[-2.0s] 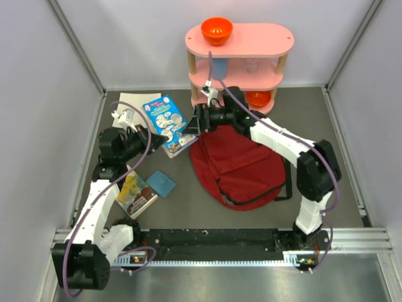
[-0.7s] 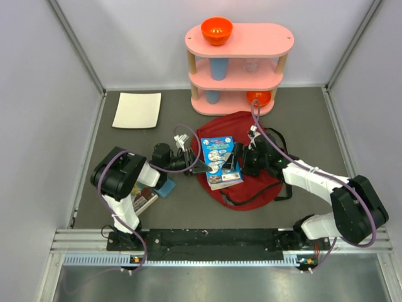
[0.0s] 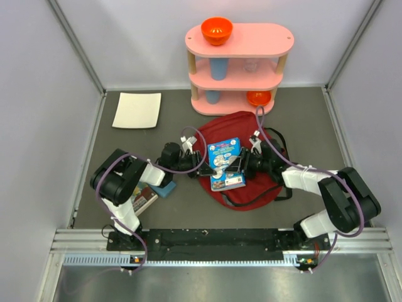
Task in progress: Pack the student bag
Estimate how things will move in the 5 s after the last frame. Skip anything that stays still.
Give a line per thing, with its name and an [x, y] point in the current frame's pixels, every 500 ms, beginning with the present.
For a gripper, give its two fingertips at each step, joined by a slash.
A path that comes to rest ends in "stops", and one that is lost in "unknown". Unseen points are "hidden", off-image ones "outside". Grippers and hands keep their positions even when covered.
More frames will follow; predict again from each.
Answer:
blue comic book: [226, 164] [227, 156] [227, 138] [224, 138] [221, 139] [209, 135] [204, 131] [207, 131] [209, 133] [215, 137] [296, 137]
robot's left gripper: [214, 174]/[217, 173] [207, 165]/[217, 164] [204, 137]/[214, 139] [214, 126]/[216, 131] [217, 128]/[216, 133] [208, 132]/[209, 133] [195, 124]/[196, 124] [202, 125]/[202, 125] [203, 128]/[204, 128] [206, 131]/[209, 130] [227, 144]/[243, 154]
robot's right gripper: [225, 171]/[230, 173] [230, 162]/[232, 163] [228, 147]/[229, 147] [227, 147]/[227, 146] [224, 150]/[224, 149] [226, 143]/[234, 142] [232, 148]/[237, 151] [222, 142]/[223, 145] [218, 143]/[218, 144] [224, 145]/[224, 145] [296, 146]/[299, 148]

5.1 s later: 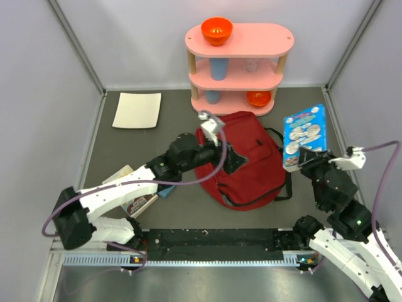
blue comic book: [305, 137] [349, 143] [344, 144] [339, 144] [334, 145] [314, 146] [297, 149] [283, 155] [268, 164] [257, 175] [250, 165]
robot's left gripper: [232, 148]/[247, 159] [264, 177]/[276, 196] [263, 186]/[271, 195] [265, 185]/[267, 187] [258, 171]/[258, 171] [243, 148]/[243, 148] [243, 146]/[243, 146] [244, 140]/[244, 140] [243, 138]/[243, 138] [244, 131]/[244, 131] [246, 133]/[246, 133]
robot's right gripper: [302, 147]/[305, 149] [343, 153]/[346, 156] [339, 154]/[342, 157] [334, 155]/[337, 157] [330, 154]/[333, 157] [320, 154]/[323, 156] [296, 157]/[299, 159] [284, 164]/[286, 166] [274, 167]/[277, 169] [262, 182]/[264, 184] [245, 164]/[246, 166]

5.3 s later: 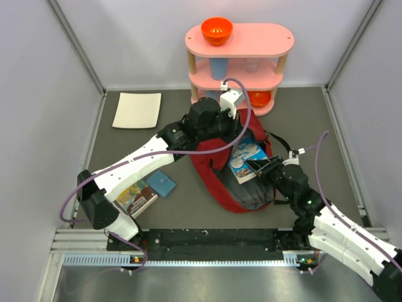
blue comic book: [247, 160] hidden hidden hidden [245, 147] hidden hidden hidden hidden hidden hidden
robot's left gripper: [247, 132]/[247, 132] [251, 131]/[251, 131] [253, 132]/[253, 132] [252, 132]/[252, 132] [250, 133]/[250, 133] [248, 135]/[248, 135] [228, 125]/[244, 132] [172, 121]/[194, 121] [131, 159]/[150, 149] [116, 181]/[129, 164] [115, 190]/[126, 171]
robot's right gripper: [247, 161]/[248, 164] [241, 156]/[243, 158] [231, 143]/[233, 145] [230, 139]/[237, 149] [236, 156]/[241, 162] [237, 152]/[238, 153] [244, 155]/[252, 160] [252, 149]/[265, 151] [206, 165]/[220, 158] [171, 180]/[183, 173] [148, 198]/[159, 193]

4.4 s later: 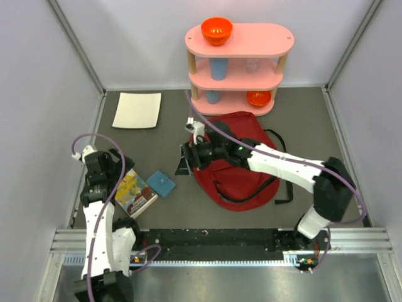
yellow paperback book: [133, 192] [133, 192] [133, 192] [133, 192] [133, 192] [133, 192] [140, 186] [147, 181] [148, 180] [149, 176] [161, 167]
small blue wallet: [161, 184] [161, 184] [161, 184] [164, 174] [167, 163] [168, 162] [168, 162] [168, 162] [169, 161] stops
robot's left gripper: [116, 176]/[131, 160] [114, 189]/[126, 170] [113, 195]/[122, 175] [117, 196]/[125, 177] [115, 195]/[124, 175] [102, 202]/[108, 181] [123, 191]/[130, 174] [134, 186]/[140, 174] [139, 178]/[140, 177] [137, 167]/[138, 166] [146, 152]/[147, 150]
robot's right gripper: [175, 175]/[186, 168] [149, 198]/[160, 193] [146, 200]/[158, 196] [148, 187]/[162, 184] [157, 179]/[171, 177] [156, 187]/[169, 183] [154, 186]/[166, 183] [154, 188]/[167, 186] [155, 187]/[167, 186] [162, 186]/[174, 186] [171, 163]/[180, 164]

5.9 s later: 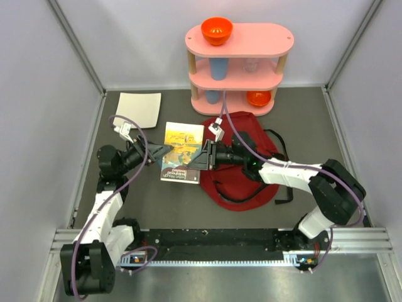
yellow paperback book: [182, 153] [190, 153] [198, 154] [201, 153] [200, 151] [202, 149] [192, 134] stops
robot's left gripper: [170, 149]/[172, 146] [179, 148]/[185, 146] [191, 142]/[190, 140] [199, 146]/[195, 141] [200, 148]/[197, 146] [200, 145]/[199, 145] [187, 129]/[188, 129] [191, 130]/[192, 129] [193, 130]/[194, 129] [190, 130]/[191, 130] [191, 132]/[192, 130]
robot's right gripper: [187, 167]/[188, 167] [197, 167]/[199, 167] [199, 168]/[200, 167] [202, 168]/[202, 167] [205, 166]/[205, 165] [206, 159]/[213, 155] [218, 154]/[226, 156] [211, 149]/[216, 153] [206, 146]/[208, 152] [201, 143]/[201, 146] [202, 145]/[202, 145]

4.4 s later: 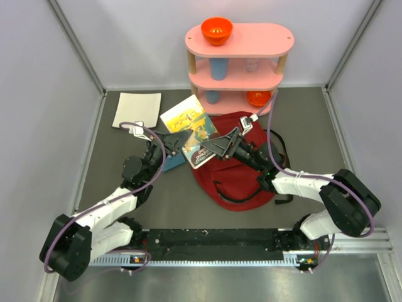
yellow paperback book: [193, 131] [193, 133] [192, 135] [192, 137] [194, 135] [194, 134] [233, 133] [303, 135] [342, 139] [339, 142] [332, 144]
robot's left gripper: [191, 130]/[191, 130] [191, 132]/[191, 130] [189, 137]/[192, 135] [189, 138]/[190, 137] [193, 137]/[194, 136] [191, 134]/[191, 133] [192, 136]/[201, 135] [235, 148]/[251, 161] [260, 168]/[272, 186] [262, 174]/[272, 187] [260, 172]/[260, 172]
robot's right gripper: [201, 143]/[201, 146] [202, 144]/[202, 145] [205, 147]/[205, 147] [204, 148]/[204, 148] [201, 149]/[201, 153] [203, 143]/[203, 144] [227, 140]/[229, 141] [302, 147]/[306, 149] [339, 153]/[342, 155] [333, 153]/[337, 156] [330, 154]/[333, 156]

